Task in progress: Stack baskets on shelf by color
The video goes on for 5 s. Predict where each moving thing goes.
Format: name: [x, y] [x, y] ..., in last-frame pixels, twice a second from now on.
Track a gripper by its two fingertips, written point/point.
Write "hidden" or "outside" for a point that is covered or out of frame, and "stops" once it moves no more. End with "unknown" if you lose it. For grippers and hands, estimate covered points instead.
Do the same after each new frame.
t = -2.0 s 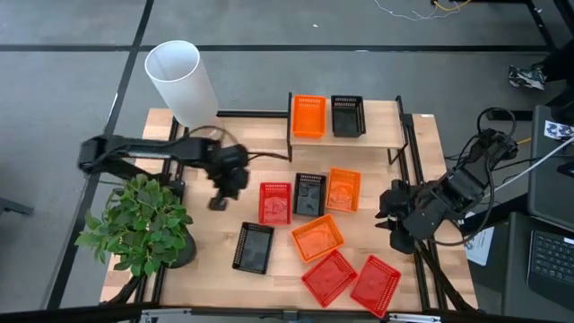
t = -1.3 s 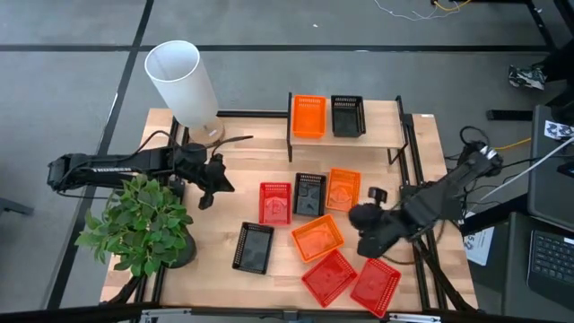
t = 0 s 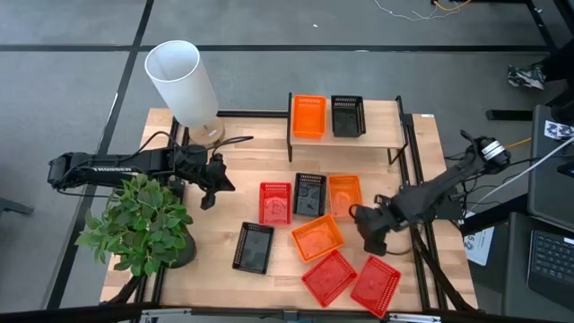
red plastic basket: [376, 285] [376, 285] [376, 285] [381, 266] [387, 247] [386, 246] [385, 245] [386, 237] [375, 224] [366, 145] [380, 124]
robot's right gripper: [368, 233]/[370, 226] [377, 256]/[379, 249] [380, 266]/[382, 259] [386, 247]/[389, 241] [379, 227]/[383, 221] [380, 268]/[382, 261] [380, 270]/[382, 263] [378, 268]/[379, 265] [371, 249]/[371, 249] [362, 171]/[362, 171] [394, 132]/[394, 132]

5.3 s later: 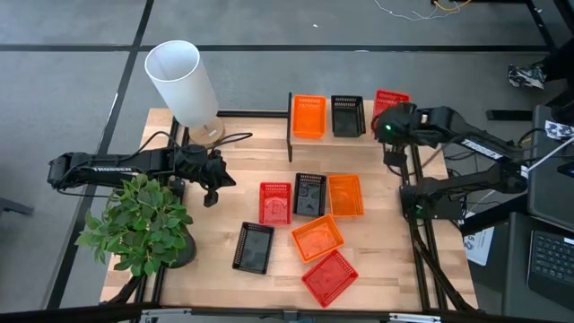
robot's right gripper: [389, 134]/[389, 134] [385, 136]/[385, 135] [383, 139]/[384, 134] [383, 136]/[384, 130] [378, 176]/[379, 172] [378, 161]/[380, 155] [372, 123]/[376, 118] [384, 121]/[388, 116] [390, 129]/[393, 124] [394, 131]/[396, 126] [393, 133]/[395, 128]

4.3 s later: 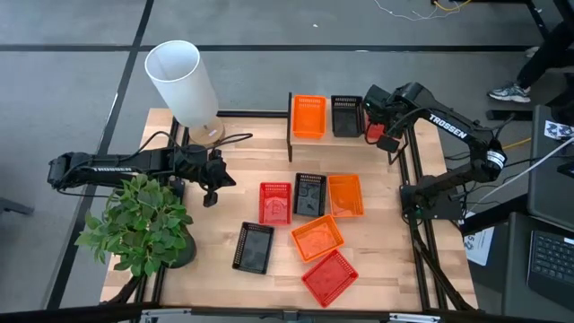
robot's left gripper: [236, 184]/[236, 184] [236, 184]/[236, 184] [236, 184]/[236, 184] [236, 184]/[236, 184] [236, 184]/[236, 184] [236, 184]/[236, 184] [236, 184]/[236, 184] [236, 184]/[236, 184] [236, 184]/[236, 184] [236, 184]/[236, 184] [255, 184]/[255, 184]
robot's right gripper: [394, 131]/[397, 126] [393, 133]/[395, 128] [393, 133]/[395, 128] [391, 132]/[394, 127] [387, 131]/[390, 126] [395, 133]/[398, 128] [392, 128]/[395, 123] [381, 146]/[384, 142] [366, 194]/[368, 189] [352, 215]/[352, 209] [344, 213]/[344, 207]

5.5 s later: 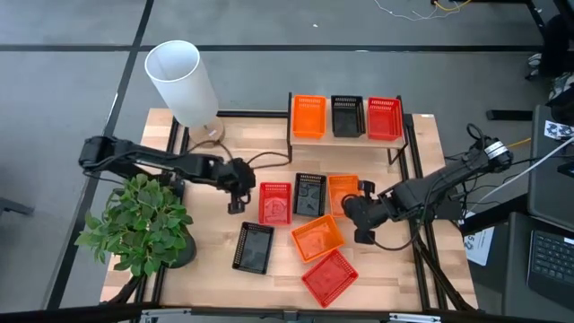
orange plastic basket: [344, 196] [357, 194] [376, 193] [379, 193] [379, 193] [382, 192] stops
black plastic basket: [309, 195] [327, 193] [345, 192] [349, 192] [349, 192] [349, 191] [350, 190] [348, 186] [346, 161] [352, 127] [354, 108]
red plastic basket: [275, 203] [298, 203] [314, 202] stops
orange plastic basket: [317, 238] [319, 240] [326, 244] stops
robot's left gripper: [251, 191]/[251, 191] [283, 200]/[283, 200] [284, 195]/[284, 195] [259, 193]/[259, 193] [250, 196]/[250, 196] [245, 194]/[245, 194] [246, 193]/[246, 193] [246, 192]/[246, 192] [246, 192]/[246, 192] [243, 193]/[243, 193] [250, 193]/[250, 193]
robot's right gripper: [349, 217]/[349, 211] [350, 222]/[351, 216] [358, 221]/[359, 215] [354, 216]/[355, 210] [354, 215]/[355, 209] [353, 213]/[354, 208] [353, 213]/[353, 213] [348, 217]/[348, 217] [348, 184]/[348, 184] [355, 151]/[355, 151] [350, 134]/[350, 134]

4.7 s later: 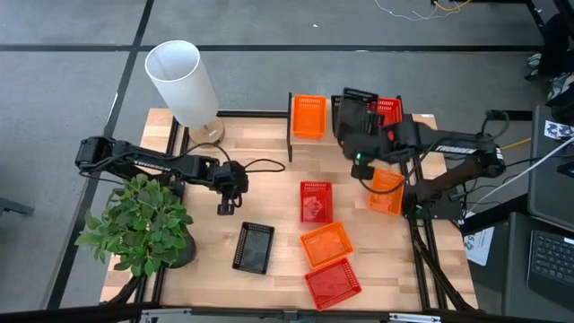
robot's right gripper: [355, 143]/[355, 143] [351, 131]/[351, 131] [351, 131]/[351, 131] [355, 131]/[356, 130] [349, 131]/[350, 126] [356, 145]/[357, 140] [349, 131]/[350, 126] [339, 116]/[340, 112] [339, 114]/[340, 110] [338, 116]/[339, 111] [355, 141]/[356, 137]

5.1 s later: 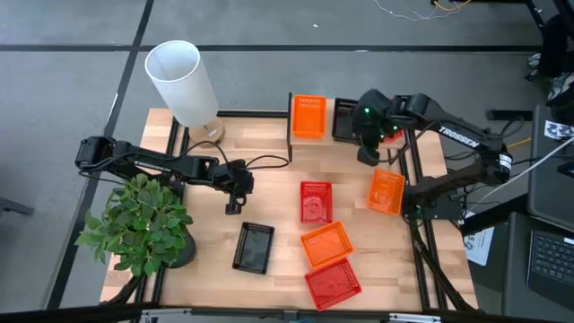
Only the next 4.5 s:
red plastic basket: [316, 202] [316, 202] [316, 202] [316, 202] [316, 202] [316, 202] [316, 202] [316, 202] [319, 193] [321, 184]
black plastic basket: [253, 248] [253, 248] [253, 248] [253, 248] [253, 248] [259, 249] [276, 253] [280, 254] [287, 236] [291, 220]
robot's left gripper: [253, 193]/[253, 193] [253, 193]/[253, 193] [253, 193]/[253, 193] [253, 193]/[253, 193] [237, 206]/[237, 206] [231, 246]/[231, 246] [277, 225]/[277, 225] [282, 259]/[282, 259] [291, 239]/[291, 239] [293, 222]/[293, 222]
robot's right gripper: [356, 146]/[356, 141] [354, 156]/[355, 151] [355, 150]/[356, 145] [354, 147]/[355, 143] [355, 181]/[355, 176] [368, 206]/[369, 201] [370, 214]/[371, 208] [375, 223]/[375, 217] stops

